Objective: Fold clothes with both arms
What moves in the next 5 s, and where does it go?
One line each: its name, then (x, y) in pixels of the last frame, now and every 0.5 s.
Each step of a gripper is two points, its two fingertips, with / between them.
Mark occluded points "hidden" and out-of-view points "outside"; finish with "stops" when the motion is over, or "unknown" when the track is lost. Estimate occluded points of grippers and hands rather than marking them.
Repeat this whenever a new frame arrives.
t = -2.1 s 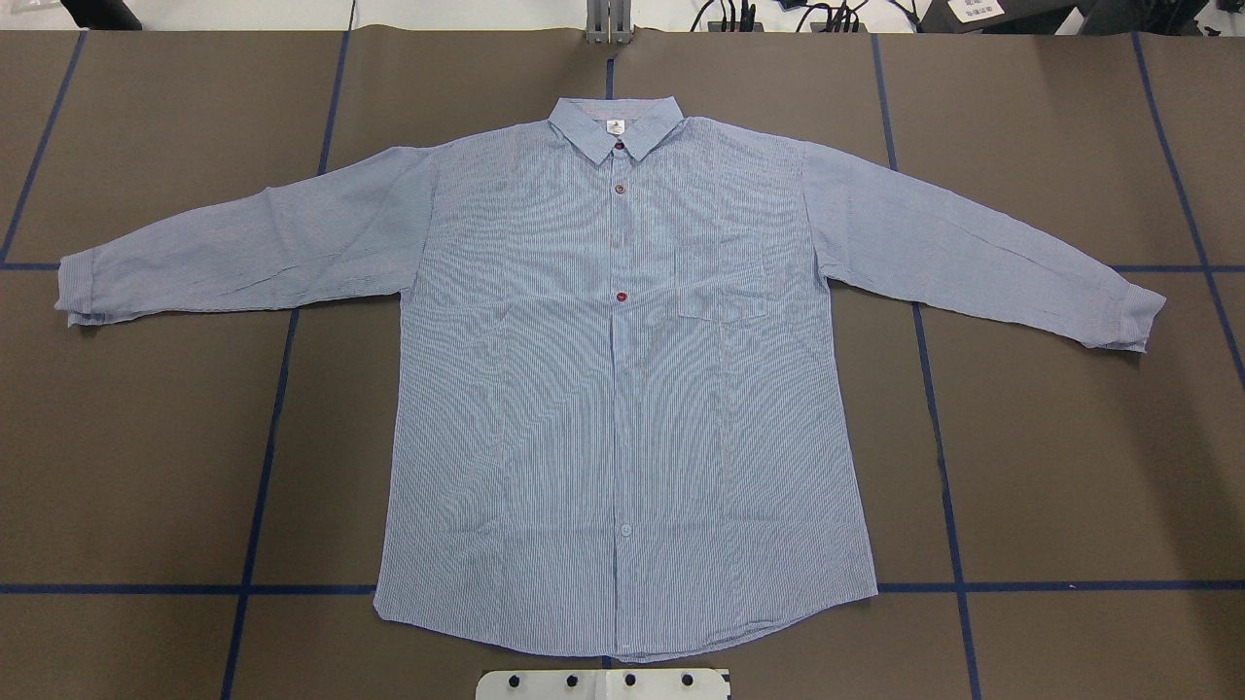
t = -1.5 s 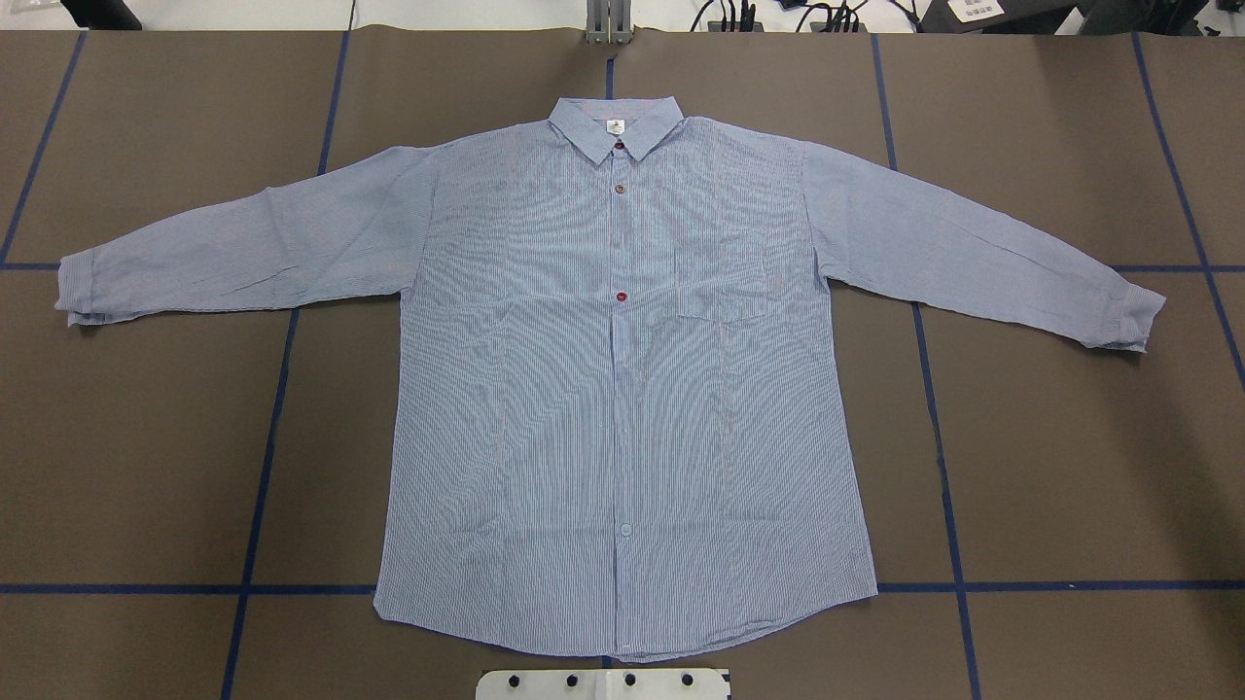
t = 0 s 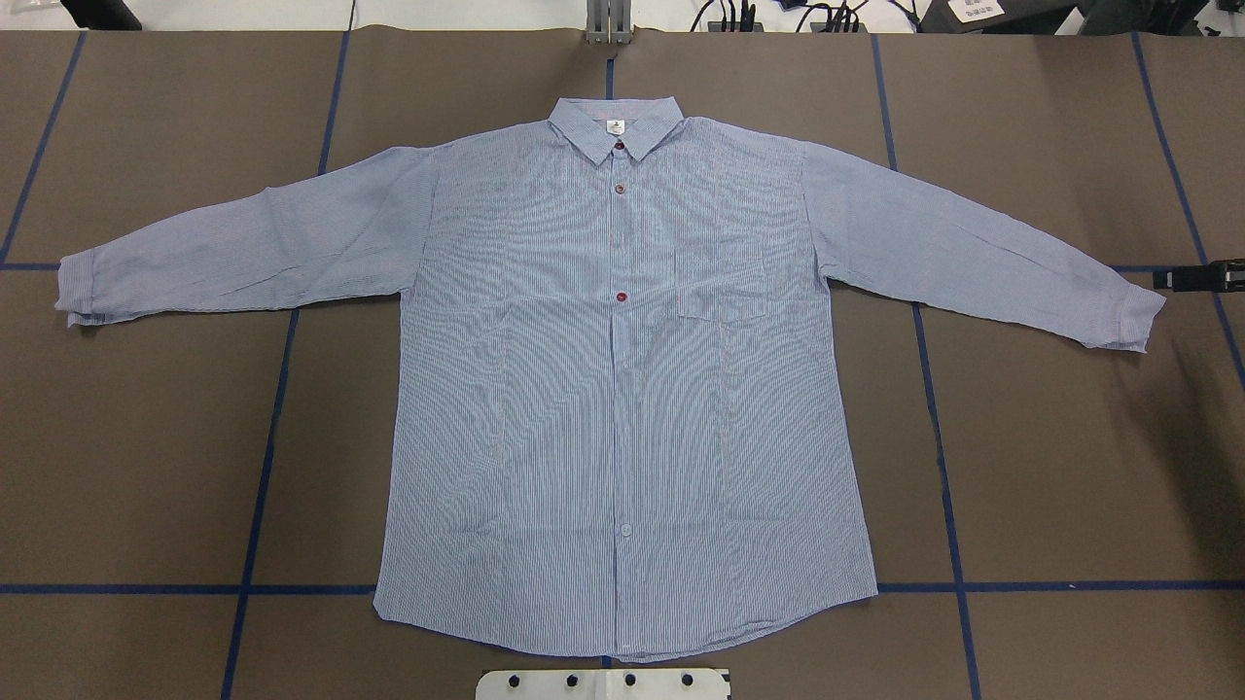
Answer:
robot's right gripper: (1155, 281)/(1209, 277) (1162, 289)/(1208, 286) (1159, 280)/(1194, 277) (1146, 290)/(1180, 287) (1144, 300)/(1175, 297) (1141, 294)/(1165, 291) (1137, 290)/(1158, 288) (1143, 296)/(1163, 294) (1147, 300)/(1170, 298) (1135, 292)/(1154, 290) (1133, 293)/(1146, 291)

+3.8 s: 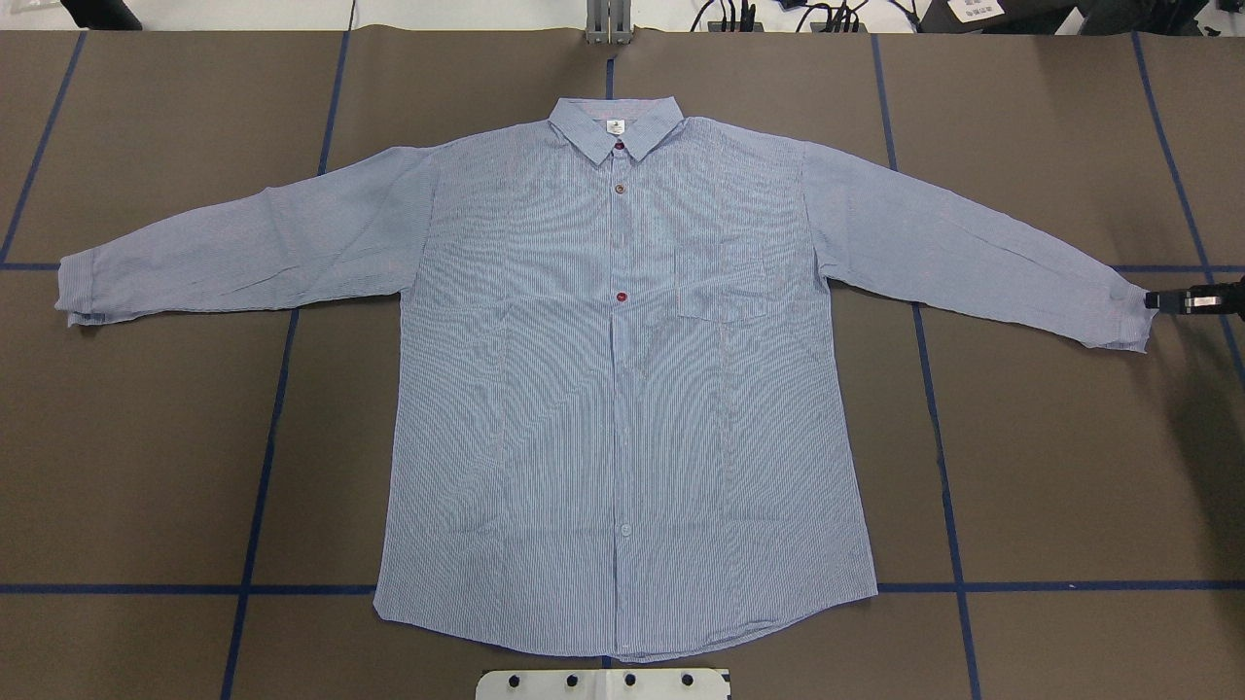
robot's right gripper: (1147, 301)/(1171, 298) (1140, 294)/(1160, 292) (1132, 292)/(1148, 290) (1140, 294)/(1142, 294) (1140, 295)/(1140, 295) (1128, 299)/(1163, 294) (1132, 302)/(1171, 297) (1136, 298)/(1163, 294) stops

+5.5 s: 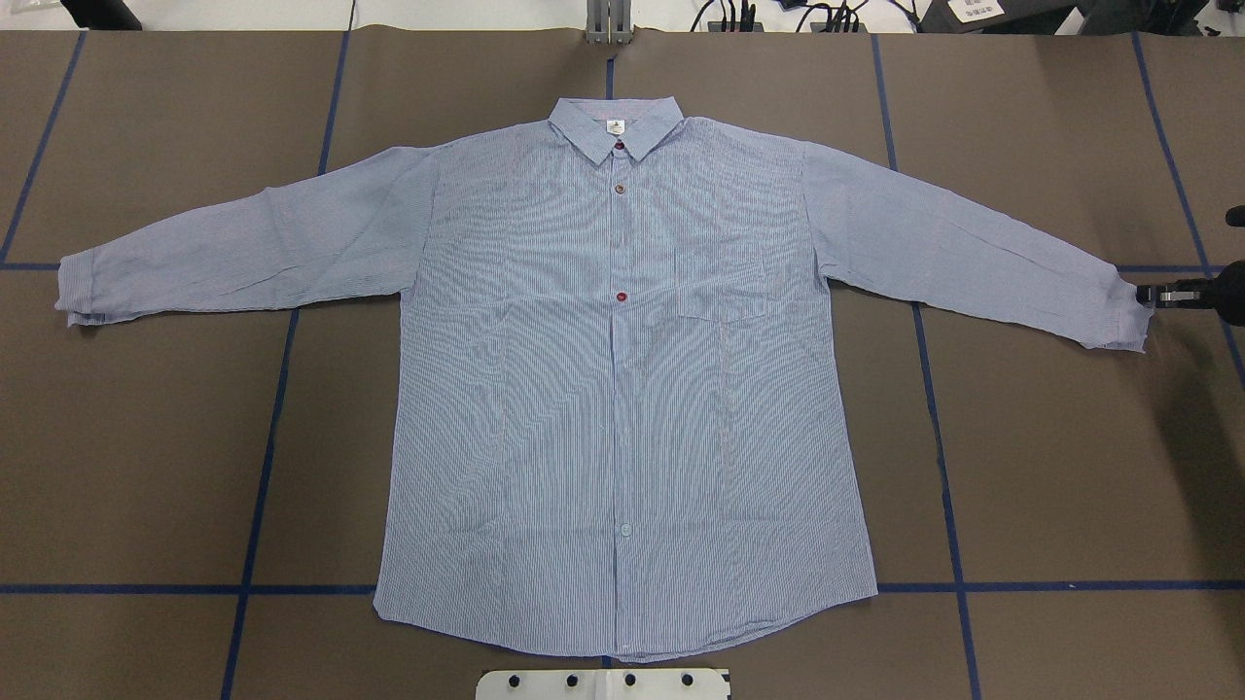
light blue striped shirt: (615, 362) (615, 362) (615, 362) (615, 362) (615, 362) (615, 362) (615, 362) (614, 362) (608, 362) (593, 365) (576, 371)
robot's right gripper: (1139, 294)/(1140, 294) (1129, 286)/(1129, 286) (1114, 295)/(1146, 297) (1115, 329)/(1151, 333) (1125, 344)/(1162, 348) (1116, 346)/(1149, 349) (1117, 347)/(1137, 348) (1126, 347)/(1127, 347) (1074, 291)/(1075, 291) (871, 199)/(872, 199) (642, 126)/(643, 126)

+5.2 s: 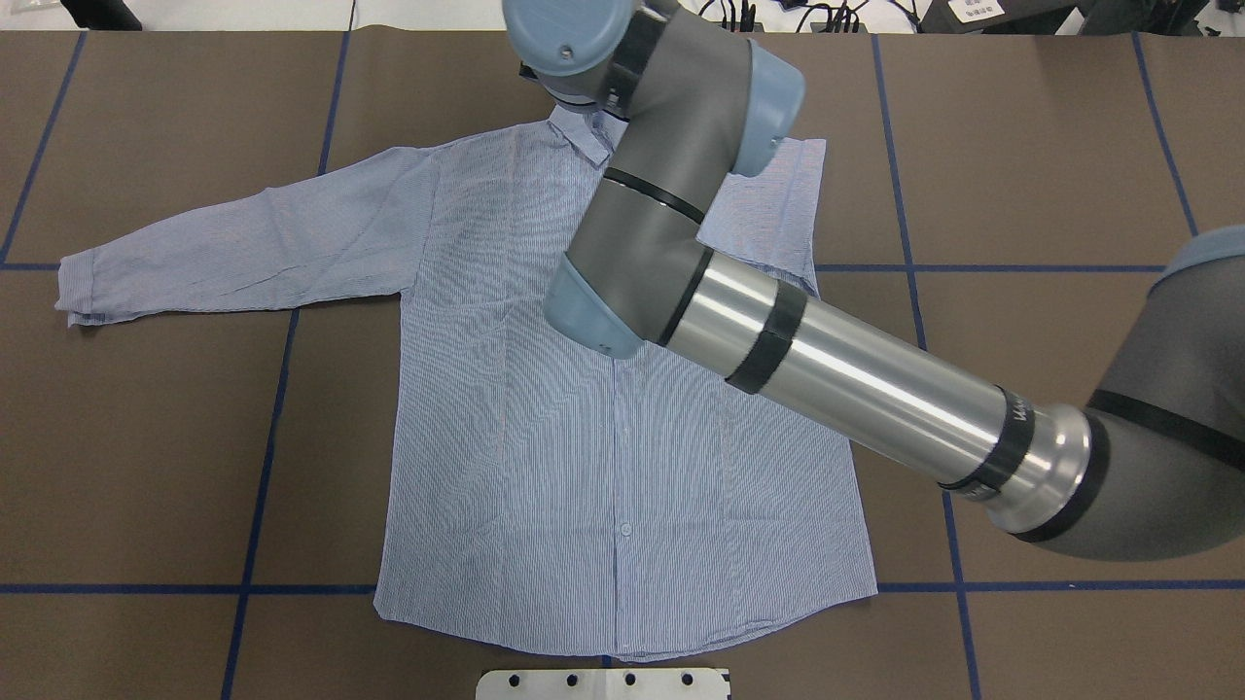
robot's left gripper: outside outside outside outside outside outside outside/(18, 237) (9, 256)/(69, 266) (47, 289)/(96, 295) (58, 310)/(96, 310) (56, 309)/(92, 310)
robot's right gripper: (591, 99)/(592, 99) (509, 114)/(510, 114) (473, 188)/(502, 189) (441, 159)/(516, 164) (541, 99)/(628, 106) (868, 105)/(962, 91) (1174, 150)/outside outside outside stops

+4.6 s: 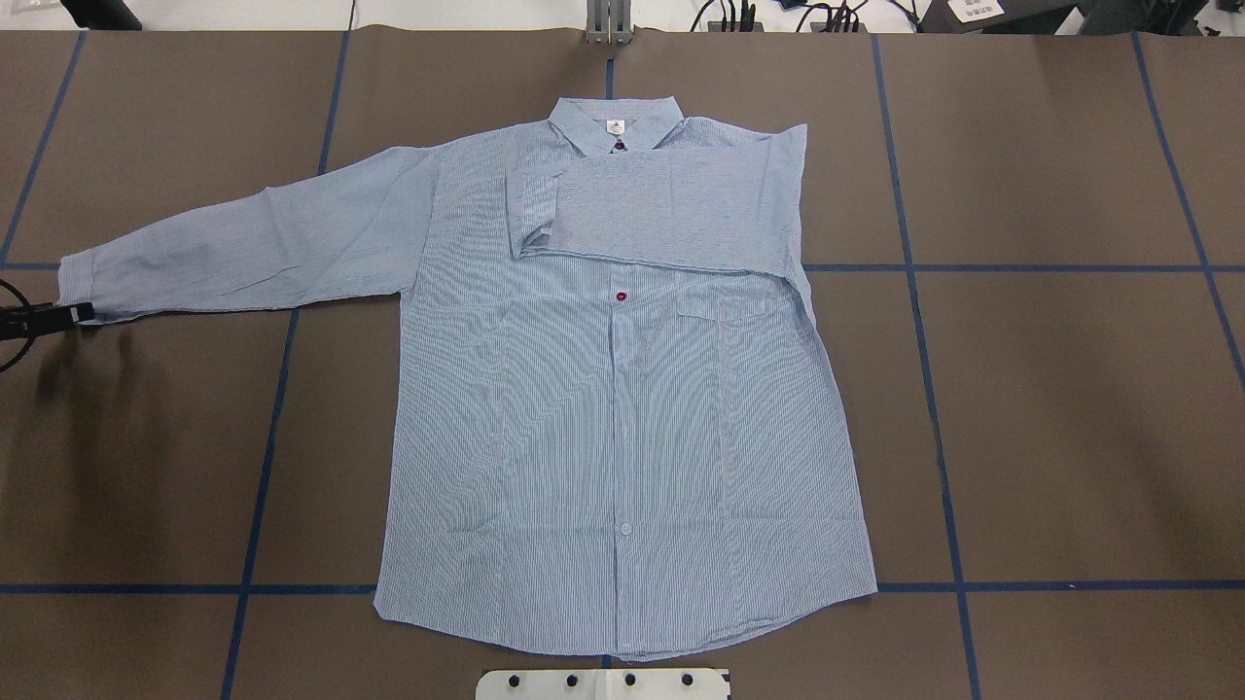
light blue striped shirt: (568, 373) (568, 373) (568, 373) (568, 373) (581, 376) (599, 380) (614, 387) stops
robot's left gripper: (58, 310)/(94, 311) (56, 308)/(90, 308) (67, 306)/(85, 306) (91, 300)/(92, 300) (162, 238)/(163, 238) (363, 162)/(363, 162) (561, 164)/(562, 164) (658, 192)/(659, 192) (714, 219)/(768, 215) (665, 232)/(744, 235) (506, 285)/(588, 297)
robot's right gripper: outside outside outside outside outside outside outside outside outside outside (1074, 240)/(1153, 246)

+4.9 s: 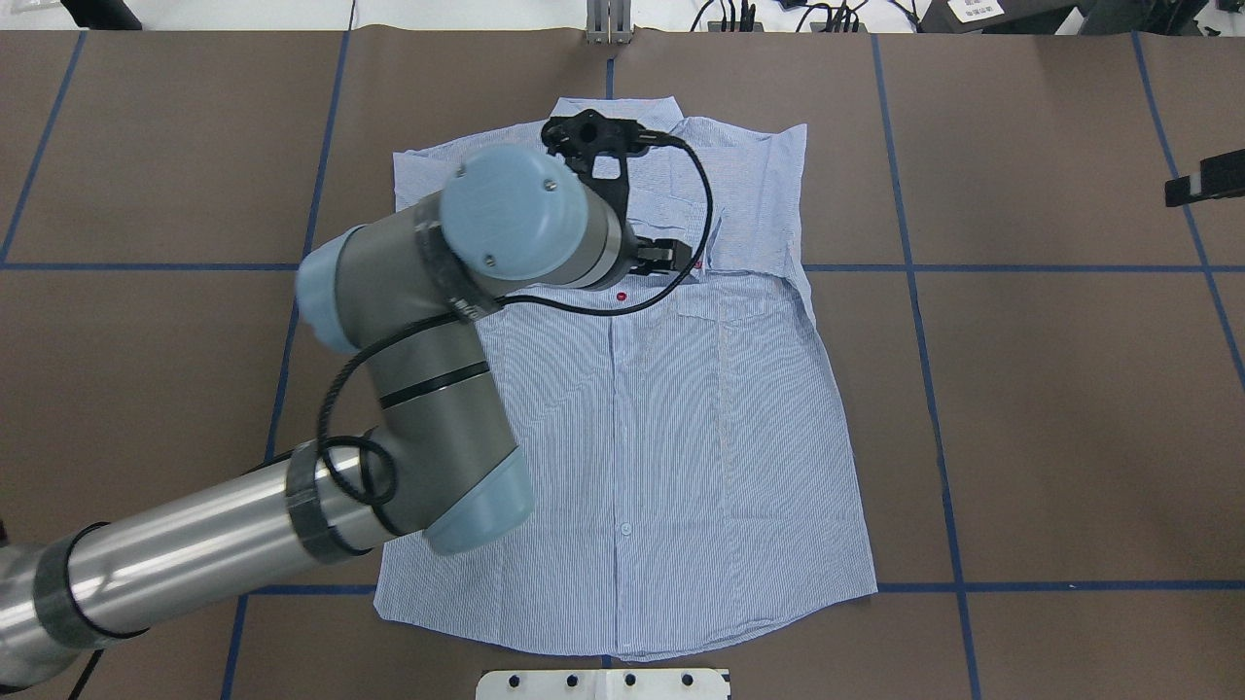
robot's left gripper: (532, 276)/(613, 287) (378, 355)/(461, 366) (361, 495)/(445, 494) (347, 577)/(428, 569) (350, 592)/(417, 584) (364, 590)/(403, 587) (368, 592)/(401, 591) (369, 601)/(403, 601) stops
robot's right gripper: (1105, 223)/(1182, 228) (972, 359)/(1055, 367) (931, 469)/(1018, 478) (897, 532)/(982, 539) stops

